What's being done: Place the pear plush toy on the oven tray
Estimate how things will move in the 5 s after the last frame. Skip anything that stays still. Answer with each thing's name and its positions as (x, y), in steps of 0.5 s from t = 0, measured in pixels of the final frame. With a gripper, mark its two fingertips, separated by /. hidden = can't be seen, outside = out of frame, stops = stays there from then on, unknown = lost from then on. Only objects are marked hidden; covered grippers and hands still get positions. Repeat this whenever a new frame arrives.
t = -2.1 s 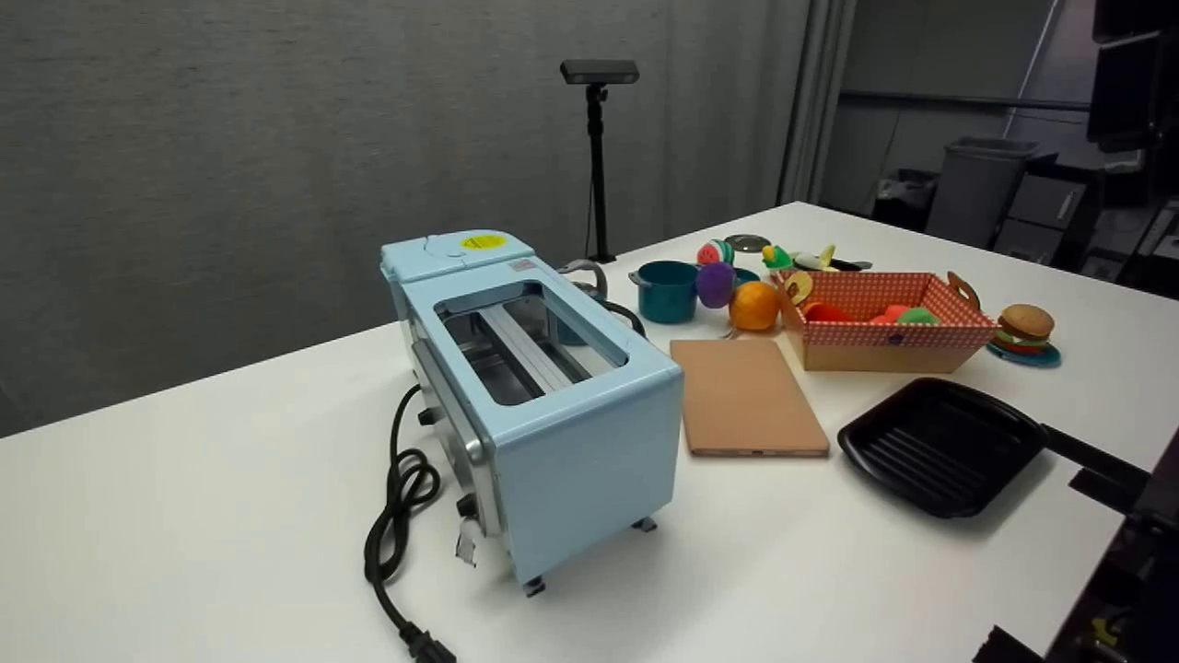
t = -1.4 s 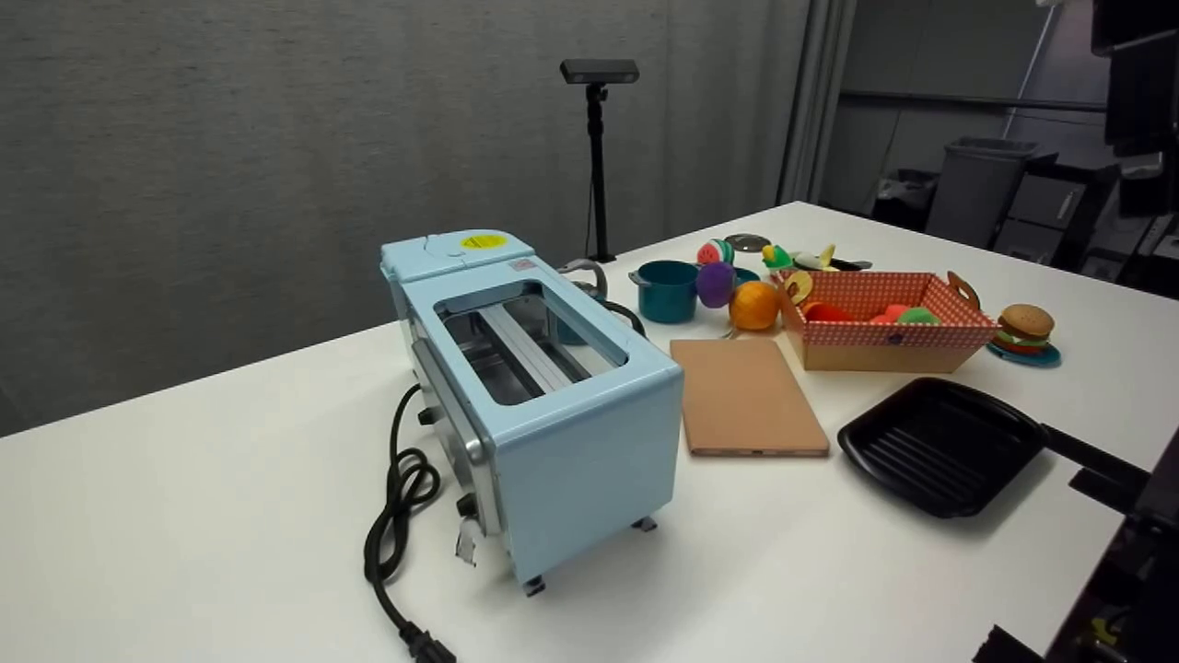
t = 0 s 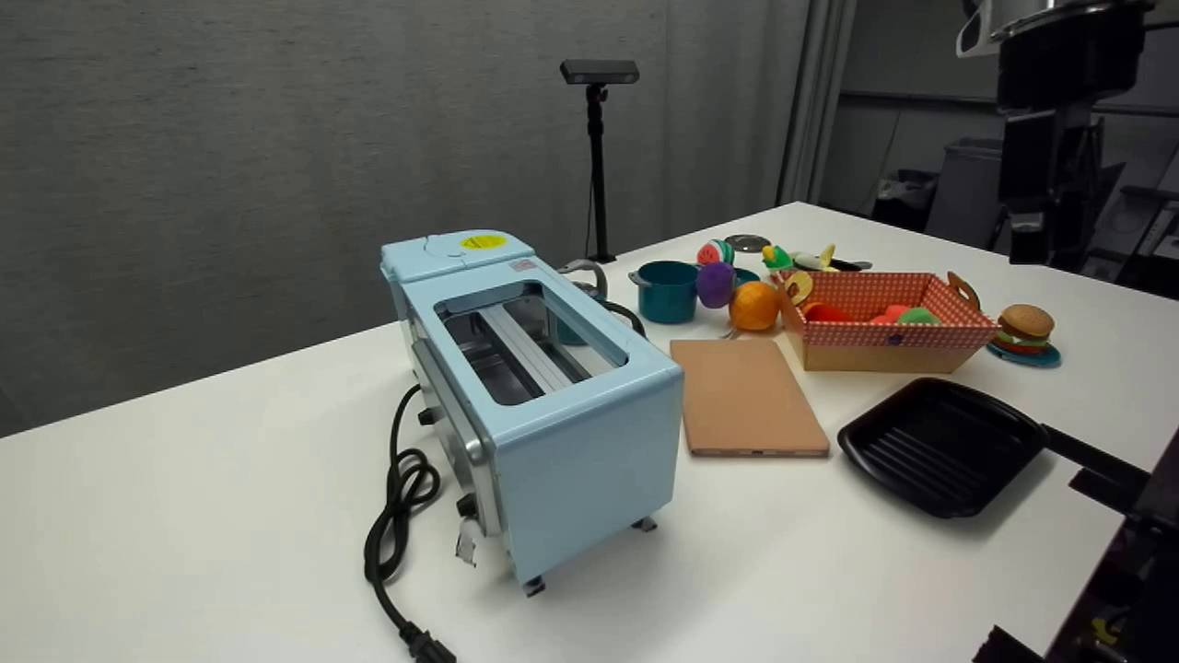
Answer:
gripper: (1062, 248)/(1030, 263) (1023, 227)/(971, 244) (993, 220)/(934, 233) (949, 230)/(892, 242) (943, 229)/(887, 241) (943, 229)/(887, 241) (945, 239)/(888, 251) (934, 258)/(878, 270) (923, 295)/(869, 309) (924, 308)/(869, 321) (933, 310)/(875, 321)

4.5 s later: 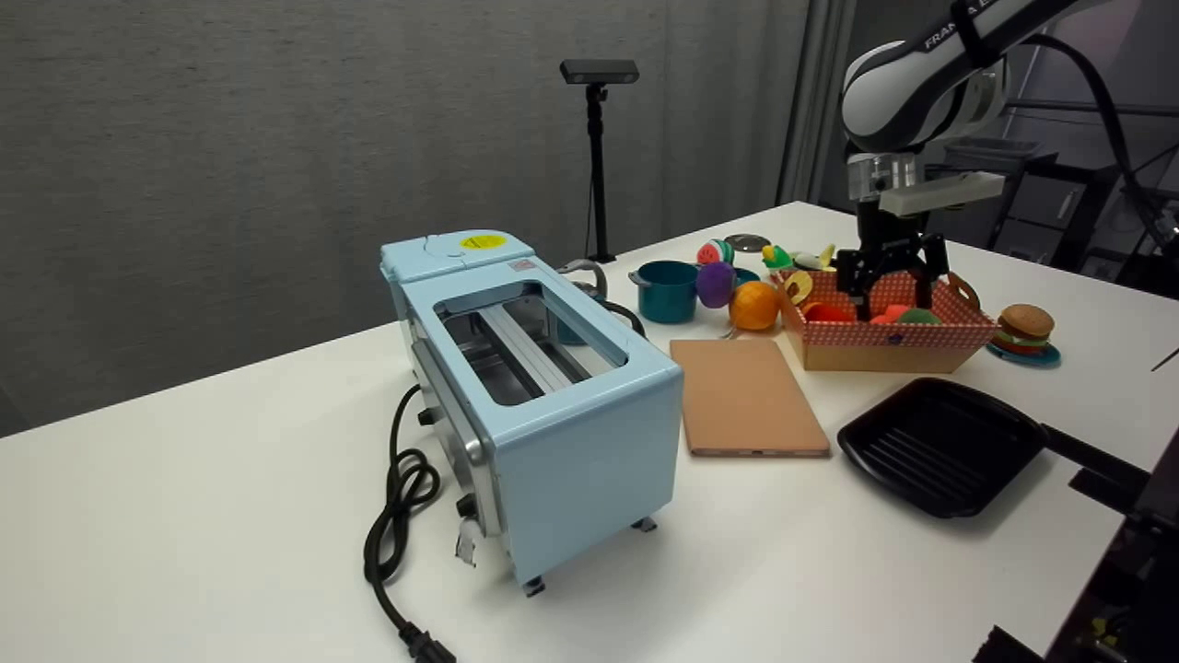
gripper: (924, 308)/(868, 321) (936, 310)/(878, 321) (967, 303)/(906, 312) (941, 296)/(882, 305) (898, 289)/(841, 298) (938, 283)/(878, 289) (995, 295)/(930, 297) (1016, 311)/(949, 311) (984, 297)/(921, 298) (929, 286)/(873, 287) (914, 314)/(859, 317)

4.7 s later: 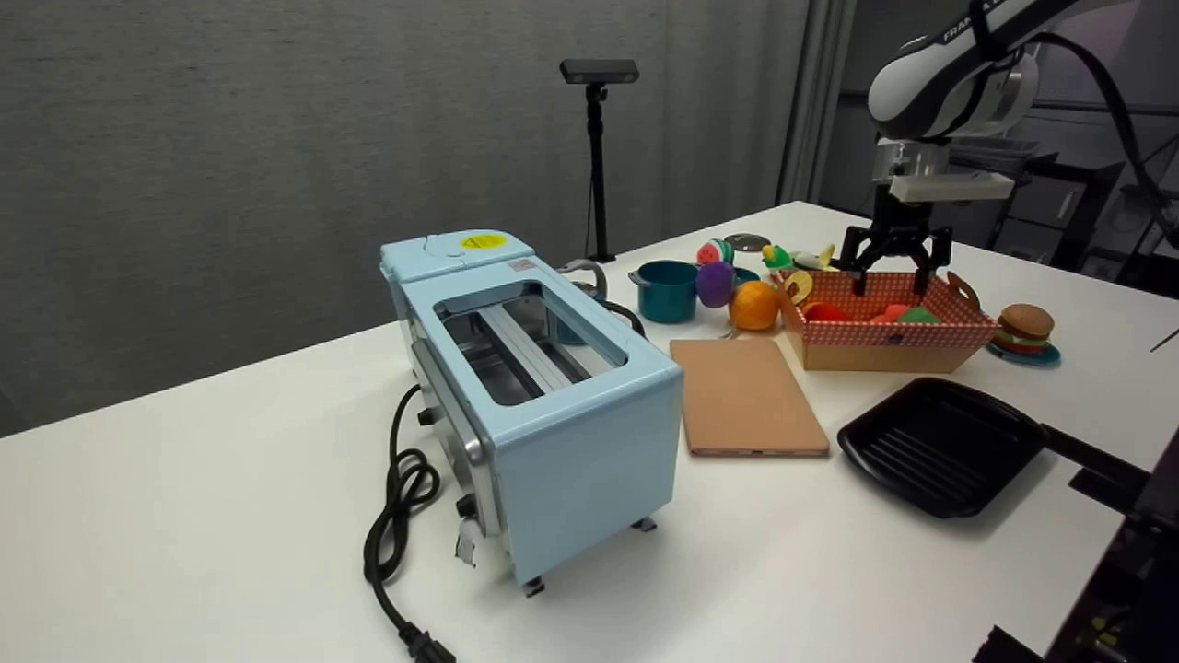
green pear plush toy: (917, 330) (919, 332) (923, 337) (934, 347) (932, 334) (895, 307) (879, 303) stops
gripper: (919, 294)/(863, 296) (914, 318)/(859, 321) (918, 322)/(862, 324) (945, 344)/(884, 349) (988, 371)/(919, 377) (1014, 394)/(943, 402) (1009, 375)/(938, 382) (992, 295)/(924, 298) (996, 255)/(929, 253) (978, 264)/(913, 265) (926, 247)/(867, 250)

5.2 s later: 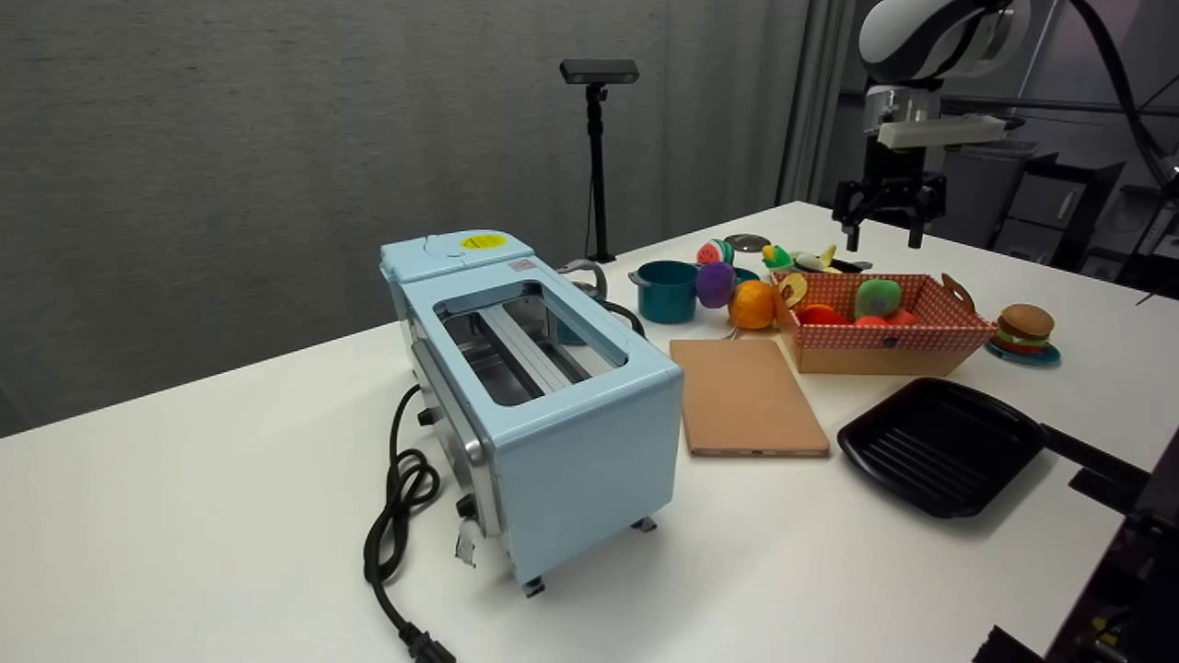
green pear plush toy: (877, 302) (877, 302) (872, 304) (870, 304) (866, 302) (857, 295) (903, 308) (953, 323) (1002, 337) (1037, 424) (1067, 500)
gripper: (915, 248)/(857, 251) (903, 273)/(848, 278) (901, 297)/(846, 304) (901, 307)/(851, 313) (886, 314)/(865, 317) (873, 309)/(864, 310) (884, 295)/(874, 297) (950, 302)/(939, 305) (1031, 347)/(1019, 351) (1112, 358)/(1065, 379) (1140, 337)/(1079, 370)

